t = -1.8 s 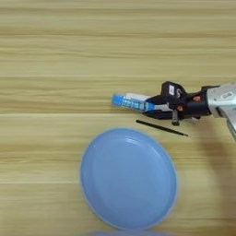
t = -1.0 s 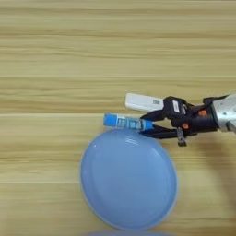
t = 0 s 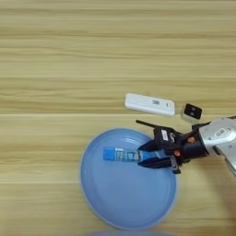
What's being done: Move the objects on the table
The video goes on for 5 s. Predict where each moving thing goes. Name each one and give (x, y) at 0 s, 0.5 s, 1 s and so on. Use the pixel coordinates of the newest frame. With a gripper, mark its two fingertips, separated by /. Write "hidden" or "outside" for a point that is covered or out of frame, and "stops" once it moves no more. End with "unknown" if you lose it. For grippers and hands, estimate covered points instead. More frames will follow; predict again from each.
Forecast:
blue glue stick: (126, 155) (127, 152) (127, 150) stops
black and silver cube camera: (192, 113) (192, 113) (192, 113) (192, 113) (192, 113) (192, 113) (192, 113) (192, 113) (192, 113) (190, 111) (188, 109)
blue plate: (128, 178) (132, 180) (134, 180) stops
black robot gripper: (137, 149)/(138, 164) (135, 146)/(137, 169) (141, 106)/(138, 135) (149, 70)/(142, 104) (170, 57)/(158, 85) (187, 53)/(171, 77) (194, 60)/(178, 83) (195, 76)/(181, 100) (197, 93)/(184, 117) (192, 95)/(182, 116) (188, 98)/(180, 115)

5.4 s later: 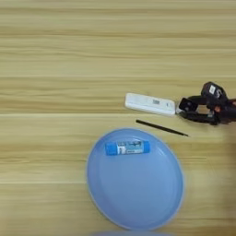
black and silver cube camera: (187, 107) (175, 99) (162, 96) (153, 109) (146, 136) (146, 156) (146, 162) (146, 165) (145, 167) (145, 166) (145, 164)
black robot gripper: (184, 100)/(178, 114) (170, 91)/(166, 108) (156, 87)/(153, 106) (148, 98)/(146, 119) (140, 125)/(140, 149) (139, 144)/(140, 169) (140, 150)/(140, 175) (140, 152)/(141, 178) (139, 146)/(140, 174) (137, 126)/(139, 160) (139, 103)/(138, 141)

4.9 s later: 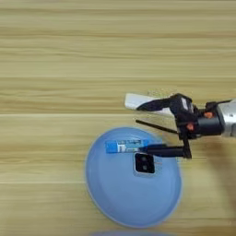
white remote control: (150, 104) (150, 104) (150, 104) (150, 104) (150, 104) (149, 105) (144, 97) (138, 97) (133, 99) (133, 115) (134, 131)
black robot gripper: (136, 109)/(138, 149) (148, 80)/(140, 109) (156, 85)/(147, 110) (157, 92)/(149, 116) (157, 97)/(148, 117) (156, 98)/(149, 115) (151, 90)/(144, 107) (145, 89)/(140, 109) (139, 90)/(136, 114) (137, 103)/(138, 130) (137, 118)/(140, 146)

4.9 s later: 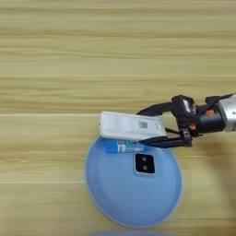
white remote control: (133, 128) (139, 145) (149, 165) (155, 183) (154, 188) (149, 186) stops
black robot gripper: (136, 114)/(139, 142) (141, 131)/(145, 160) (151, 151)/(156, 180) (156, 167)/(164, 198) (155, 171)/(164, 203) (149, 164)/(160, 200) (149, 140)/(161, 187) (149, 89)/(142, 127) (199, 29)/(168, 49) (211, 32)/(174, 46) (213, 52)/(174, 61)

